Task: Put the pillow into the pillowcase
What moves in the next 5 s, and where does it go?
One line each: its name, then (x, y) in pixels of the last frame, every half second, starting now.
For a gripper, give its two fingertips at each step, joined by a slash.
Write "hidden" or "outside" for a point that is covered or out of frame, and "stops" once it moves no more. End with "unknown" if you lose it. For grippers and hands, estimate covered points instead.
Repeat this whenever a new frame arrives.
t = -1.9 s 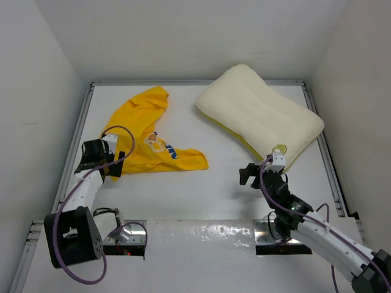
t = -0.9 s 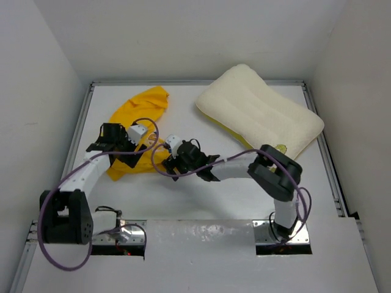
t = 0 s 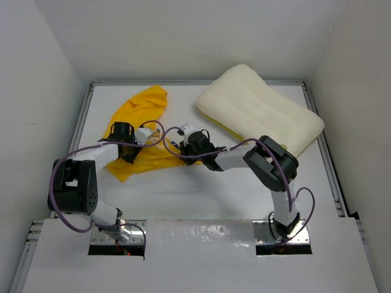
cream pillow: (260, 117) (260, 117) (260, 117) (267, 126) (229, 149) (226, 155) (228, 159) (225, 174) (204, 172) (198, 160) (199, 157)
yellow pillowcase: (144, 139) (146, 137) (148, 136) (148, 136) (138, 136) (136, 136) (137, 137) (136, 136) (134, 134) (146, 126) (150, 123)
robot's left gripper: (134, 157)/(135, 158) (133, 118)/(134, 118) (139, 113)/(140, 114) (139, 109)/(140, 109) (140, 101)/(141, 101) (140, 107)/(141, 107) (140, 108)/(141, 109) (141, 107)/(142, 108) (144, 108)/(145, 109) (144, 117)/(158, 128) (116, 141)/(127, 147)
robot's right gripper: (181, 157)/(181, 157) (184, 125)/(193, 120) (211, 119)/(227, 107) (240, 127)/(241, 127) (204, 179)/(211, 158) (190, 107)/(205, 93) (191, 123)/(197, 117) (198, 145)/(198, 144) (164, 152)/(164, 151) (170, 110)/(183, 108) (187, 135)/(193, 128)

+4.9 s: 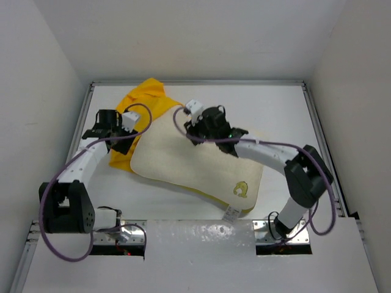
cream pillow: (199, 157) (199, 157) (199, 156) (195, 145) (190, 134) (188, 131) (186, 133) (186, 133) (184, 135) (178, 152) (182, 157)
yellow pillowcase: (150, 123) (150, 123) (150, 122) (148, 117) (142, 114) (134, 116) (133, 118) (133, 118) (133, 119) (143, 118) (154, 118)
robot's left gripper: (116, 141)/(127, 147) (113, 148)/(122, 153) (115, 145)/(116, 145) (118, 140)/(119, 141) (126, 139)/(127, 140) (144, 142)/(148, 147) (137, 119)/(146, 126) (148, 102)/(159, 106) (153, 102)/(154, 103) (189, 114)/(190, 115) (187, 133)/(188, 134)
robot's right gripper: (186, 135)/(193, 128) (171, 181)/(177, 160) (172, 166)/(172, 165) (163, 150)/(164, 149) (159, 130)/(160, 129) (157, 132)/(162, 131) (185, 120)/(191, 117) (187, 102)/(203, 96) (191, 110)/(191, 110) (190, 138)/(191, 138) (207, 124)/(208, 124)

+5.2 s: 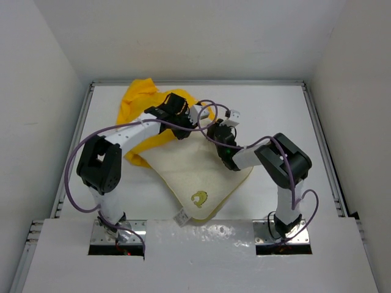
cream pillow: (186, 156) (186, 155) (186, 155) (186, 155) (176, 140) (156, 124) (164, 129) (164, 129) (164, 129) (163, 131) (169, 146)
yellow pillowcase: (158, 118) (160, 117) (160, 117) (160, 117) (148, 108) (126, 102) (123, 111) (123, 113) (123, 114) (123, 114) (146, 113)
robot's left gripper: (187, 132)/(189, 136) (125, 125)/(134, 130) (115, 153)/(132, 158) (132, 156)/(133, 156) (129, 147)/(130, 148) (131, 144)/(132, 145) (127, 153)/(135, 163) (153, 96)/(165, 104) (151, 98)/(156, 100) (155, 97)/(156, 98) (191, 116)/(191, 117)
robot's right gripper: (210, 125)/(211, 125) (203, 121)/(206, 120) (166, 178)/(178, 159) (164, 180)/(172, 165) (158, 149)/(158, 149) (134, 122)/(135, 121) (148, 149)/(163, 136) (189, 106)/(205, 100) (184, 113)/(199, 109) (187, 115)/(187, 115) (188, 136)/(188, 135)

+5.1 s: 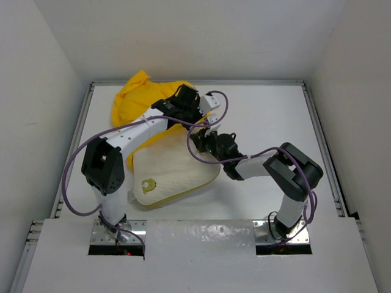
cream pillow: (170, 148) (172, 151) (172, 156) (170, 160) (171, 161) (172, 162) (173, 170) (174, 168) (182, 161) (186, 155) (185, 153)
yellow pillowcase: (150, 113) (149, 118) (146, 126) (141, 131) (141, 131) (142, 131) (151, 132) (162, 128) (167, 124) (167, 121) (164, 119)
robot's left gripper: (194, 121)/(194, 122) (198, 129)/(199, 130) (178, 112)/(179, 113) (175, 115)/(181, 121) (181, 115)/(182, 116) (185, 108)/(186, 108) (199, 119)/(200, 120) (207, 126)/(207, 128) (207, 129)/(207, 130) (207, 122)/(208, 123) (204, 130)/(206, 133)
robot's right gripper: (191, 134)/(192, 134) (200, 130)/(201, 130) (194, 142)/(195, 141) (193, 145)/(194, 145) (190, 151)/(199, 143) (190, 140)/(195, 138) (185, 144)/(186, 144) (187, 137)/(187, 137) (214, 136)/(215, 136) (207, 135)/(207, 135) (206, 125)/(207, 125)

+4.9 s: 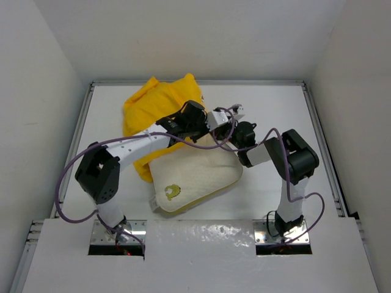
cream pillow: (185, 153) (185, 152) (185, 152) (186, 145) (169, 138) (168, 140) (168, 142) (166, 153) (154, 92) (167, 122) (180, 151)
yellow pillowcase: (164, 119) (166, 120) (166, 120) (171, 110) (176, 105) (175, 106) (176, 106) (185, 116) (198, 88) (194, 103) (190, 118)
robot's left gripper: (204, 132)/(205, 133) (170, 119)/(184, 135) (128, 170)/(143, 179) (148, 160)/(149, 161) (133, 133)/(134, 134) (124, 139)/(135, 141) (136, 139)/(137, 139) (134, 124)/(135, 125) (126, 82)/(127, 82) (143, 132)/(144, 131) (131, 127)/(144, 132)
robot's right gripper: (206, 125)/(207, 125) (221, 119)/(223, 119) (220, 124)/(232, 123) (226, 135)/(227, 135) (221, 161)/(222, 161) (209, 138)/(221, 136) (215, 144)/(216, 144) (208, 145)/(208, 144) (234, 69)/(234, 69) (205, 108)/(205, 108) (225, 154)/(238, 157)

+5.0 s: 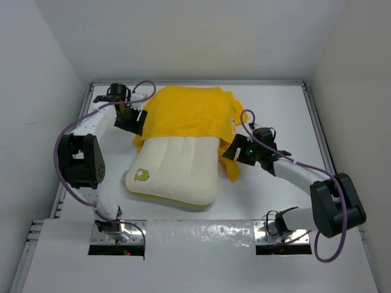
cream pillow: (180, 151) (180, 151) (180, 151) (180, 150) (190, 132) (204, 128) (216, 128) (226, 129) (230, 130) (230, 130) (225, 130)
yellow pillowcase: (190, 118) (190, 118) (190, 118) (190, 117) (204, 110) (223, 114) (238, 118) (250, 121) (258, 122) (257, 122) (253, 119)
robot's left gripper: (131, 130)/(143, 134) (193, 124)/(200, 140) (196, 163)/(195, 187) (196, 176)/(195, 192) (199, 156)/(200, 159) (199, 144)/(200, 146) (195, 133)/(197, 135) (201, 143)/(202, 145) (196, 134)/(209, 153) (151, 104)/(170, 113) (174, 122)/(184, 129)
robot's right gripper: (223, 155)/(236, 159) (234, 142)/(239, 142) (225, 147)/(240, 144) (230, 137)/(230, 137) (223, 139)/(224, 139) (225, 151)/(225, 151) (222, 158)/(223, 158) (215, 159)/(218, 158) (229, 152)/(234, 151) (225, 140)/(246, 138) (227, 149)/(232, 148)

